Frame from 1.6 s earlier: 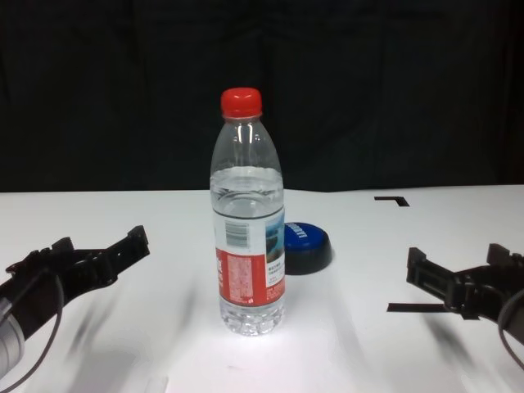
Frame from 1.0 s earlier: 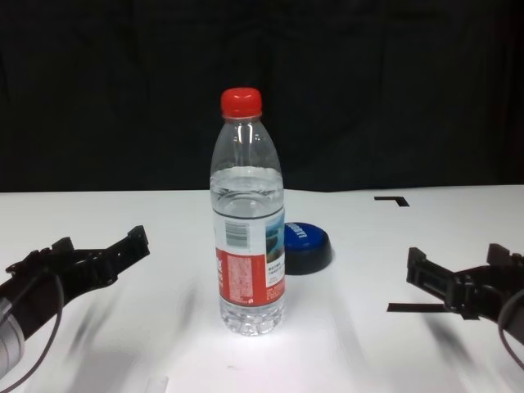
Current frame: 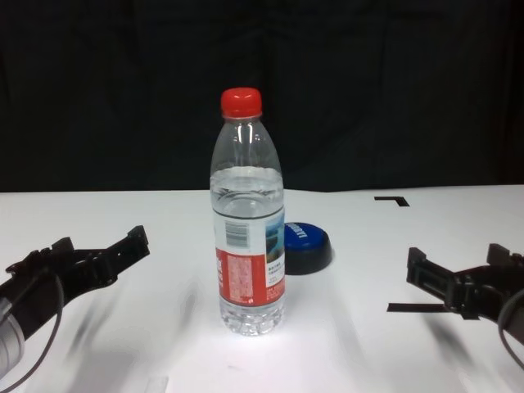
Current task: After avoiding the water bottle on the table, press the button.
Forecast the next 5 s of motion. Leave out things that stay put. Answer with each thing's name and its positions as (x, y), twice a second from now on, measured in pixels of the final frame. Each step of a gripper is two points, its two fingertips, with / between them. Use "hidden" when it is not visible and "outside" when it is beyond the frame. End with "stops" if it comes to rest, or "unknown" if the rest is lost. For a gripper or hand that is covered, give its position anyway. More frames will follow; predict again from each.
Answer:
left gripper: (140, 233)/(65, 243) (139, 229)/(65, 240) (138, 226)/(65, 237) (135, 224)/(60, 231) (133, 223)/(55, 226) (135, 224)/(57, 225) (154, 232)/(77, 230) (177, 236)/(102, 229) (194, 235)/(123, 224) (208, 233)/(139, 221) (225, 228)/(156, 215)

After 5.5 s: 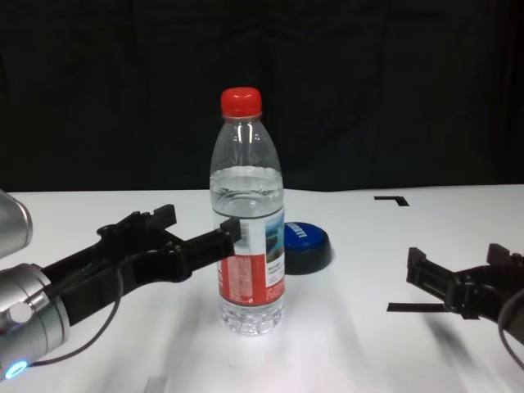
left gripper: (234, 223)/(169, 211) (237, 224)/(172, 211) (236, 224)/(171, 212) (224, 222)/(158, 211) (196, 217)/(127, 207) (162, 210)/(89, 203) (111, 199)/(30, 197) (82, 203)/(6, 204) (68, 213)/(0, 215) (70, 230)/(0, 232) (81, 225)/(0, 226)

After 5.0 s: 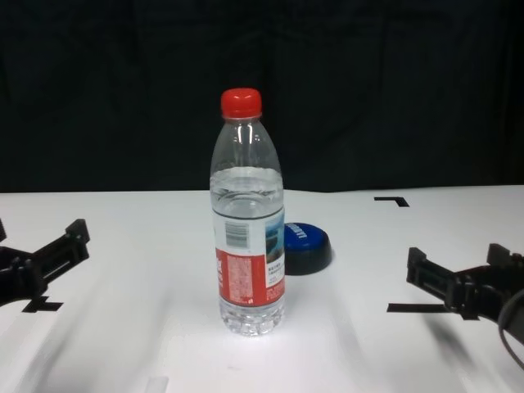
left gripper: (81, 225)/(0, 226) (89, 215)/(9, 212) (99, 208)/(21, 202) (112, 203)/(38, 196) (125, 199)/(54, 190) (135, 197)/(67, 187) (149, 195)/(84, 184) (160, 191)/(97, 179) (176, 187)/(116, 176) (189, 186)/(131, 174) (200, 184)/(143, 172)

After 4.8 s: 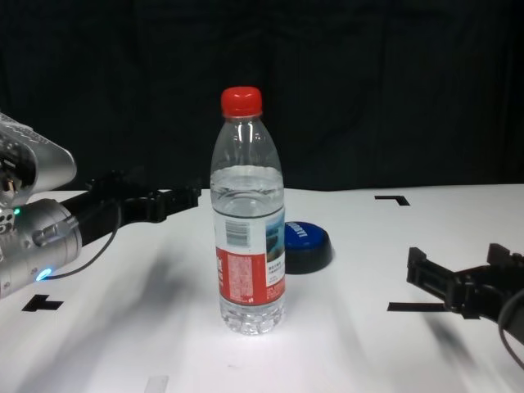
left gripper: (197, 184)/(140, 173) (204, 183)/(148, 170) (213, 182)/(158, 170) (222, 182)/(168, 170) (230, 182)/(177, 170) (234, 184)/(181, 172) (230, 184)/(177, 171) (209, 182)/(152, 171) (182, 183)/(123, 173) (153, 185)/(90, 176) (129, 189)/(60, 182)

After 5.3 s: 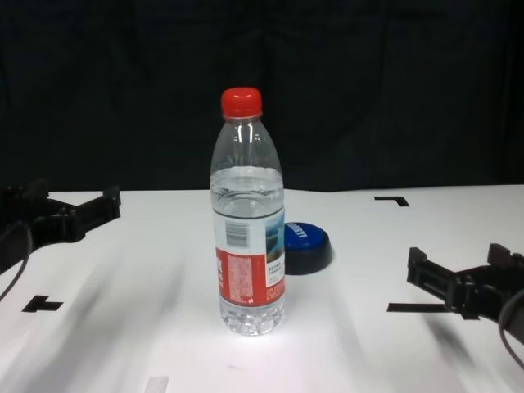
left gripper: (115, 192)/(42, 185) (99, 202)/(21, 197) (93, 214)/(11, 210) (100, 218)/(17, 213) (107, 221)/(23, 217) (111, 223)/(27, 219) stops
right gripper: (414, 254)/(495, 250) (414, 254)/(495, 250) (414, 254)/(495, 250) (414, 254)/(495, 250) (414, 254)/(495, 250) (414, 254)/(495, 250) (414, 254)/(495, 250) (404, 237)/(485, 232) (405, 212)/(484, 207) (398, 196)/(473, 190) (388, 188)/(459, 181)

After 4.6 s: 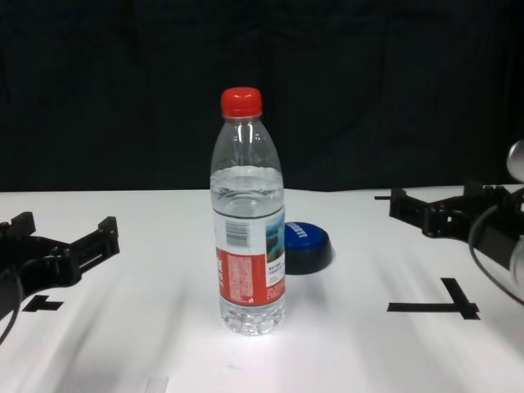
right gripper: (396, 193)/(470, 188) (385, 186)/(456, 179) (370, 183)/(437, 174) (353, 181)/(417, 170) (339, 183)/(399, 171) (326, 188)/(384, 173) (313, 192)/(369, 176) (307, 198)/(363, 181) (302, 203)/(358, 186) (299, 212)/(355, 195) (298, 220)/(354, 203)

